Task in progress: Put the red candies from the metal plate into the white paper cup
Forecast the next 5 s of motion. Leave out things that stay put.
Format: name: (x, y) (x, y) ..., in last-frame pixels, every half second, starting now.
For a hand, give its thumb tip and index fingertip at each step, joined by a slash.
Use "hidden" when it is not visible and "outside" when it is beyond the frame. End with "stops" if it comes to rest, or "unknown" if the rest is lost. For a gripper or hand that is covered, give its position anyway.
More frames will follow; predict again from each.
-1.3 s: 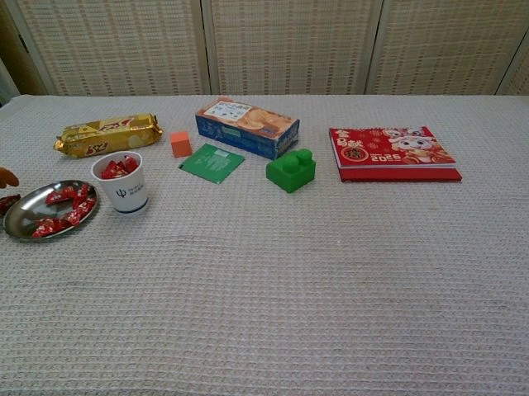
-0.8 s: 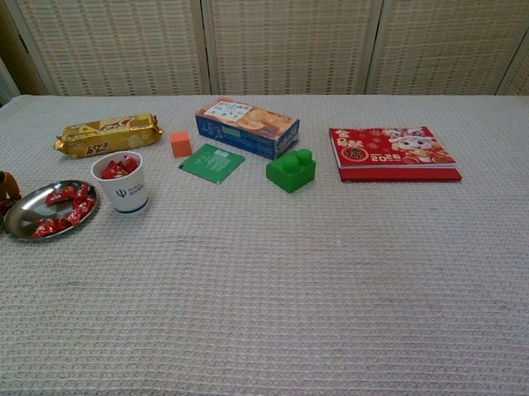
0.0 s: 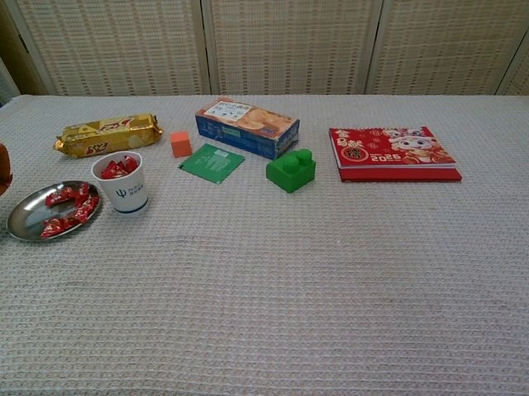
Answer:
red wrapped candy: (5, 180) (95, 123) (133, 160) (133, 159) (137, 159) (150, 158) (171, 154) (183, 163) stops
white paper cup: (122, 182) (122, 182) (122, 182) (122, 182) (124, 183) (133, 182) (155, 178) (170, 183) stops
robot hand with orange fingertips: (5, 186)/(9, 177) (96, 126)/(98, 116) (122, 151)/(139, 124) (112, 175)/(142, 129) (110, 189)/(142, 140) (126, 184)/(152, 142) (148, 180)/(170, 137) (160, 190)/(185, 132) (102, 193)/(128, 139) (64, 218)/(83, 182) (64, 227)/(78, 203)

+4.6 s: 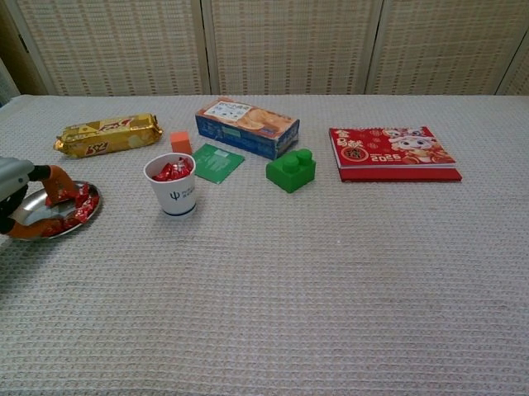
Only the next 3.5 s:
red wrapped candy: (84, 210) (83, 212) (79, 214) (80, 186) (124, 152) (170, 151) (175, 162) (176, 162)
red wrapped candy: (57, 226) (54, 226) (49, 226) (46, 227) stops
robot hand with orange fingertips: (58, 224)/(75, 192) (66, 228)/(79, 206) (65, 228)/(74, 209) (71, 201)/(77, 181) (115, 165)/(120, 147) (159, 163)/(166, 146) (164, 174)/(172, 156) (163, 173)/(181, 146)

